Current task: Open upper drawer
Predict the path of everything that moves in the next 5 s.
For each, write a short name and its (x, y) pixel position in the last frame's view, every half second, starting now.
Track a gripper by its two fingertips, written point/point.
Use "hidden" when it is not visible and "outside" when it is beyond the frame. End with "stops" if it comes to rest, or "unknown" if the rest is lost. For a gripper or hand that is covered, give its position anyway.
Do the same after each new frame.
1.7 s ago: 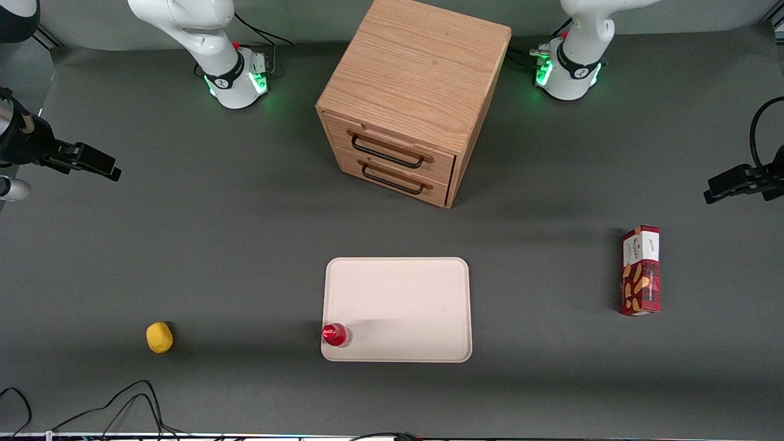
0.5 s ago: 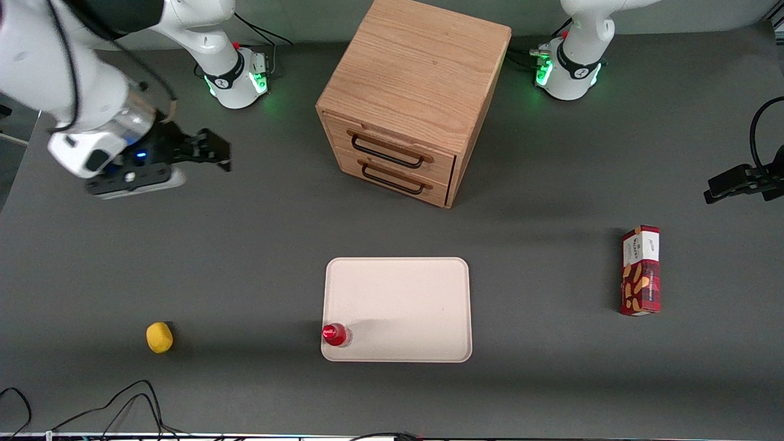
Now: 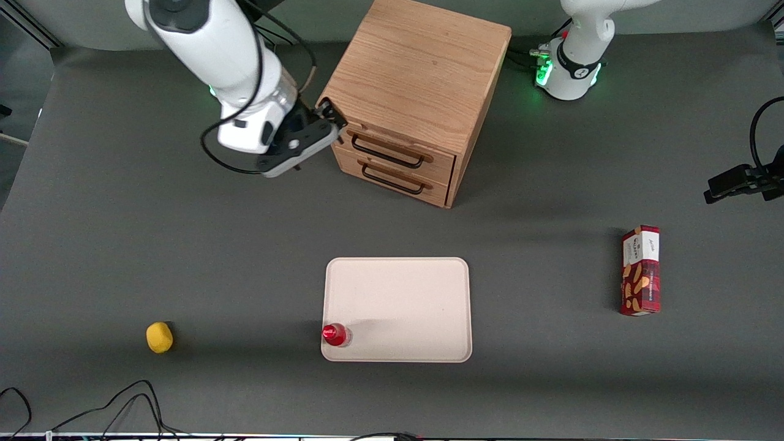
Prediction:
wooden upper drawer with black handle: (412, 93) (412, 93) (412, 93) (412, 93) (412, 93) (412, 93) (412, 93) (411, 93) (407, 105) (402, 117) (395, 132)
gripper: (299, 166)/(339, 142) (336, 179)/(356, 140) (358, 181)/(372, 140) (368, 180)/(380, 141) (368, 183)/(379, 145) (372, 186)/(383, 149) (375, 192)/(386, 156) (375, 196)/(385, 159) (369, 205)/(379, 168) (361, 218)/(373, 181) (354, 232)/(367, 195)

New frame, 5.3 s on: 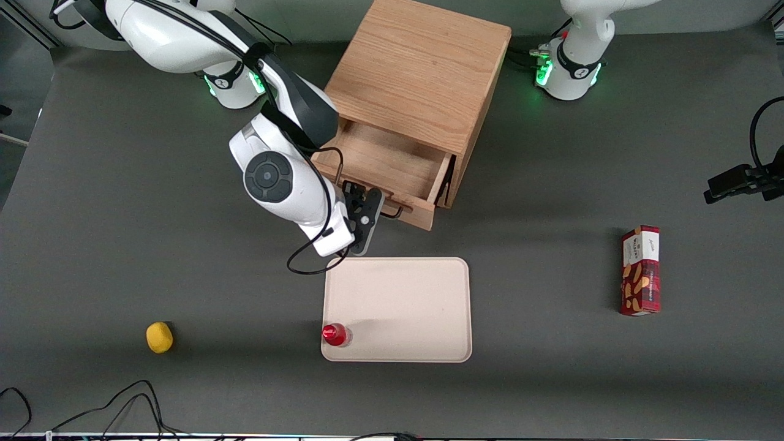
wooden upper drawer with black handle: (392, 140) (386, 152) (382, 162) (378, 171) (375, 177) (373, 181) stops
gripper: (350, 243)/(363, 206) (342, 258)/(356, 221) (337, 267)/(352, 230) (334, 276)/(349, 239) (327, 283)/(344, 245) (326, 288)/(343, 250) (322, 292)/(339, 254) (322, 293)/(339, 255) (323, 294)/(340, 255) (293, 295)/(320, 254) (208, 233)/(251, 206)

